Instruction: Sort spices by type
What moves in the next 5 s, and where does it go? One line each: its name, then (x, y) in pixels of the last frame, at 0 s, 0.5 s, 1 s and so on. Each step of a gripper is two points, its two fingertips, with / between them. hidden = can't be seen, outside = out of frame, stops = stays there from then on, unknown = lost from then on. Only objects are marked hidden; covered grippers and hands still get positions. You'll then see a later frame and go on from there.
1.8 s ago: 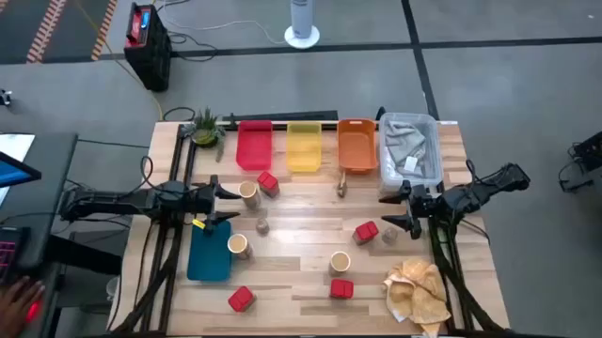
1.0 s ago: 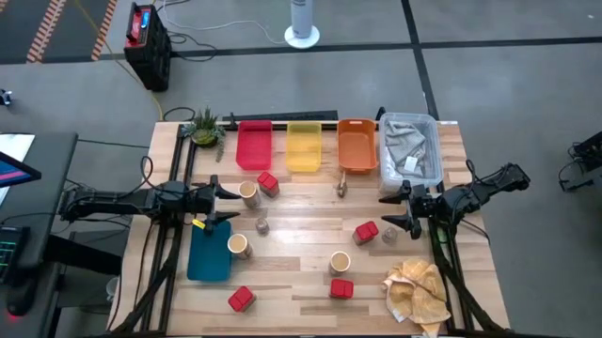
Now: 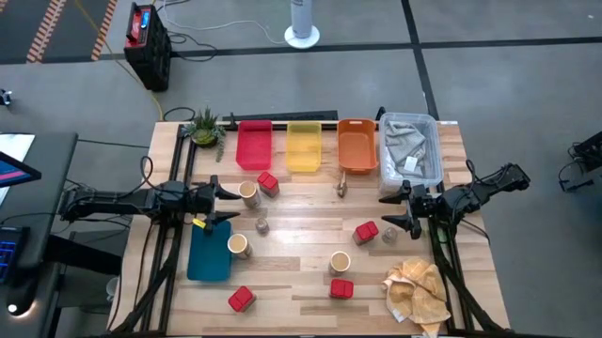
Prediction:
spice jar with red lid: (365, 233) (365, 233) (365, 233) (365, 233) (365, 233) hidden hidden hidden hidden hidden (337, 139)
robot's left gripper: (242, 200)/(240, 215) (241, 196)/(241, 207) (240, 194)/(242, 203) (240, 213)/(235, 224) (234, 210)/(226, 225) (238, 189)/(236, 205) (241, 176)/(242, 194) (240, 172)/(241, 191) (248, 172)/(252, 190) (254, 177)/(258, 194) (250, 155)/(258, 172)
robot's right gripper: (381, 217)/(379, 200) (381, 217)/(379, 200) (382, 208)/(380, 191) (384, 205)/(380, 190) (373, 221)/(370, 204) (355, 230)/(356, 209) (361, 244)/(359, 219) (369, 244)/(364, 222) (364, 235)/(360, 221) (340, 186)/(337, 172) (338, 144)/(339, 131)

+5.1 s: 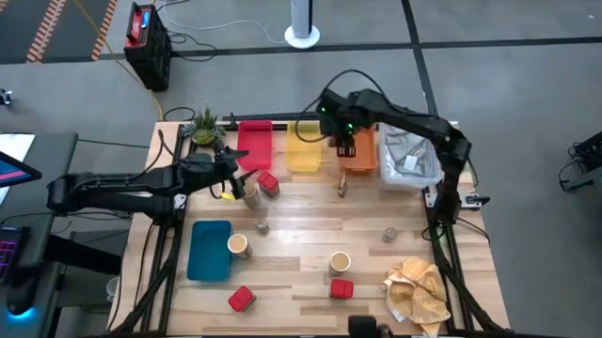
spice jar with red lid: (337, 139) (349, 126) (353, 132) stops
robot's right gripper: (341, 141)/(341, 128) (355, 128)/(355, 115) (352, 137)/(352, 125) (353, 139)/(355, 126) (351, 139)/(354, 122) (335, 195)/(336, 176) (336, 254)/(336, 233) (331, 267)/(330, 241) (337, 279)/(331, 252) (341, 275)/(334, 249) (339, 268)/(334, 248)

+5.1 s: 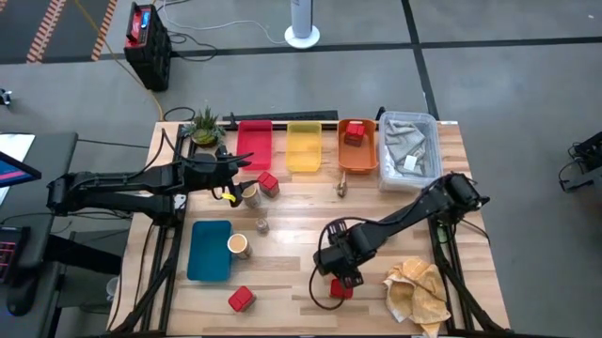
brown paper cup: hidden hidden (296, 141) (304, 138) (308, 140) stops
robot's left gripper: (252, 165)/(258, 181) (253, 163)/(258, 179) (256, 171)/(261, 187) (244, 169)/(250, 184) (242, 170)/(248, 185) (243, 171)/(248, 186) (244, 178)/(248, 193) (244, 190)/(246, 204) stops
robot's right gripper: (339, 266)/(334, 247) (315, 219)/(310, 200) (298, 146)/(299, 129) (304, 147)/(306, 130) (306, 138)/(309, 117) (309, 205)/(308, 181) (327, 191)/(337, 172) (341, 182)/(351, 167) (346, 184)/(356, 169) (344, 187)/(353, 173) (340, 186)/(349, 172)

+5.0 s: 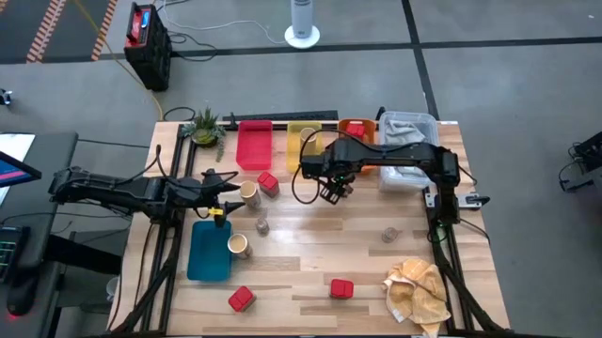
small clear spice bottle: (341, 186) (341, 186) (325, 197) (308, 207) (291, 215) (291, 217) (291, 220) (294, 220) (267, 223) (233, 252) (213, 263)
robot's left gripper: (241, 189)/(245, 203) (241, 189)/(245, 203) (241, 188)/(246, 203) (261, 190)/(264, 206) (280, 196)/(282, 212) (293, 202)/(294, 221) (299, 212)/(299, 215) (298, 212)/(298, 213) (266, 215)/(266, 215) (228, 247)/(228, 247) (215, 253)/(215, 253)
robot's right gripper: (340, 186)/(349, 172) (345, 188)/(353, 175) (339, 190)/(339, 190) (315, 199)/(315, 199) (300, 208)/(300, 208) (297, 210)/(297, 209) (298, 216)/(298, 214) (300, 220)/(299, 206) (305, 220)/(304, 202) stops

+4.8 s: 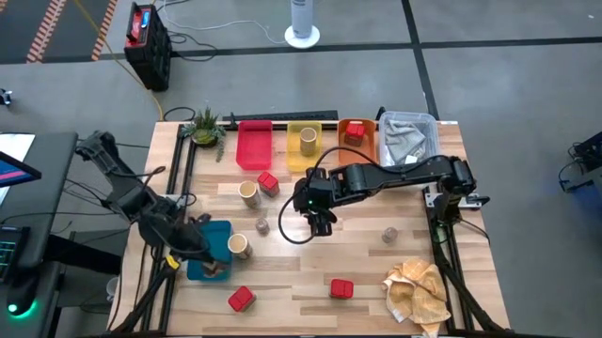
small clear spice bottle: (213, 269) (214, 255) (213, 243) (214, 242) stops
robot's left gripper: (214, 262)/(214, 262) (218, 246)/(218, 246) (216, 243)/(216, 243) (214, 239)/(215, 244) (217, 236)/(217, 236) (213, 237)/(213, 237) (214, 237)/(214, 237) (215, 236)/(215, 238) (211, 228)/(212, 238) (218, 238)/(216, 251) (245, 269)/(243, 283)
robot's right gripper: (304, 216)/(303, 198) (309, 215)/(309, 197) (310, 211)/(310, 193) (309, 211)/(309, 193) (309, 211)/(309, 193) (310, 211)/(310, 194) (309, 212)/(309, 194) (309, 213)/(309, 195) (308, 213)/(308, 195) (307, 212)/(308, 195) (314, 190)/(317, 173)

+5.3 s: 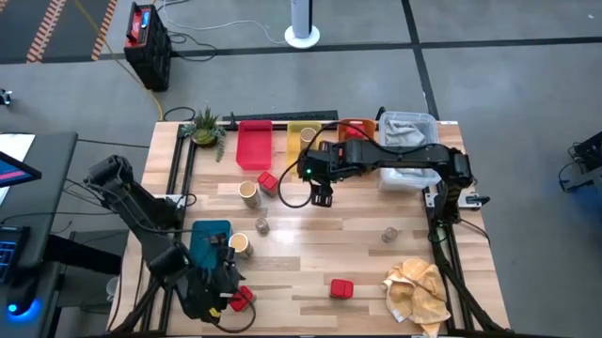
spice jar with red lid: (242, 300) (242, 300) (243, 300) (240, 300) (241, 300) (249, 292) (262, 265) (266, 259) (285, 230) (289, 224) (290, 223)
robot's left gripper: (245, 281)/(241, 299) (243, 284)/(239, 301) (253, 272)/(247, 287) (252, 266)/(247, 282) (245, 287)/(237, 303) (254, 280)/(246, 293) (262, 241)/(260, 255) (260, 266)/(252, 280) (275, 238)/(270, 248) (260, 228)/(260, 244) (262, 216)/(265, 232)
robot's right gripper: (313, 186)/(315, 169) (313, 185)/(316, 169) (316, 186)/(318, 170) (319, 187)/(322, 170) (319, 187)/(321, 170) (319, 187)/(321, 170) (322, 189)/(324, 172) (321, 190)/(323, 173) (322, 191)/(324, 174) (311, 202)/(308, 185) (312, 215)/(308, 199)

